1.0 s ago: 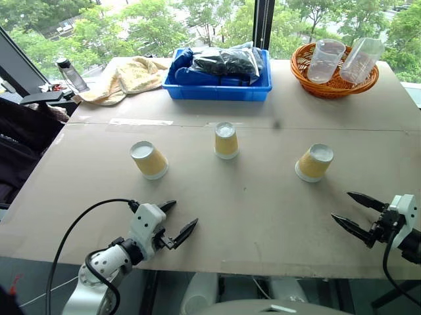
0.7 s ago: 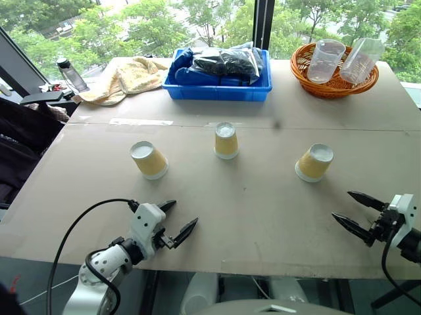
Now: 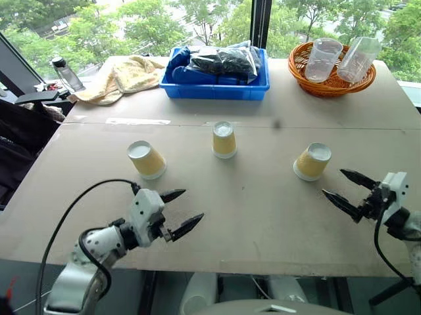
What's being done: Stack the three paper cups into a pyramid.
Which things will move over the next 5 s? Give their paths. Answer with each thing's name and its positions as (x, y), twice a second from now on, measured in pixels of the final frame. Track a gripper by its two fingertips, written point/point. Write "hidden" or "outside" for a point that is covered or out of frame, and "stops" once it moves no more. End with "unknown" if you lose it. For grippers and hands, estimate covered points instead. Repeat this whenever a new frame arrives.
yellow paper cup: (312, 161) (314, 161) (309, 165) (293, 196) stops
yellow paper cup: (224, 139) (224, 139) (224, 139) (224, 139) (222, 138) (220, 137) (218, 136) (218, 136) (216, 136) (233, 163) (249, 184)
yellow paper cup: (147, 160) (145, 158) (145, 158) (145, 158) (144, 157) (140, 158) stops
left gripper: (186, 190)/(204, 213) (199, 164)/(212, 198) (200, 167)/(214, 199) (193, 167)/(207, 200) (185, 171)/(197, 205) (138, 151)/(164, 172) (128, 158)/(155, 182) (119, 163)/(146, 185) (123, 161)/(149, 186) (157, 156)/(177, 185) (167, 156)/(184, 186)
right gripper: (339, 169)/(322, 190) (326, 147)/(305, 167) (322, 152)/(305, 165) (306, 179)/(289, 199) (311, 165)/(303, 197) (249, 114)/(234, 140) (218, 110)/(205, 134) (218, 114)/(207, 138) (218, 117)/(209, 136) (234, 141)/(230, 166) (249, 163)/(246, 189)

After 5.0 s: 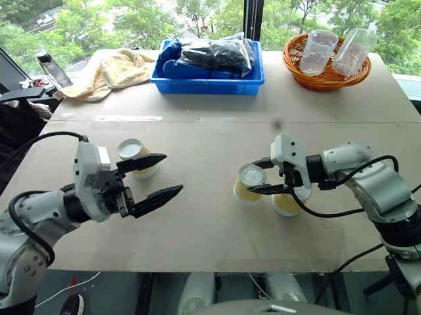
yellow paper cup: (291, 196) (291, 196) (292, 196) (294, 197) (297, 198) (299, 198) (301, 199) (297, 197) stops
yellow paper cup: (249, 184) (258, 190) (259, 189) (261, 189) (263, 190) (265, 190) (267, 190) (263, 190) stops
yellow paper cup: (139, 159) (139, 159) (140, 158) (143, 156) (158, 151) (191, 141) (240, 135) (287, 163) (294, 170) (293, 172) (289, 174)
left gripper: (167, 156)/(184, 186) (168, 156)/(184, 186) (142, 149)/(169, 165) (113, 141)/(150, 144) (134, 138)/(167, 143) (172, 124)/(200, 134) (231, 112)/(252, 133) (290, 136)/(298, 168) (304, 137)/(307, 173) (308, 130)/(309, 170) (291, 120)/(293, 159)
right gripper: (249, 163)/(246, 189) (255, 165)/(255, 200) (263, 140)/(259, 176) (273, 122)/(268, 160) (282, 125)/(276, 164) (303, 129)/(297, 167) (339, 142)/(334, 179) (362, 180)/(353, 216) (366, 187)/(356, 224) (366, 185)/(356, 223) (365, 184)/(355, 221)

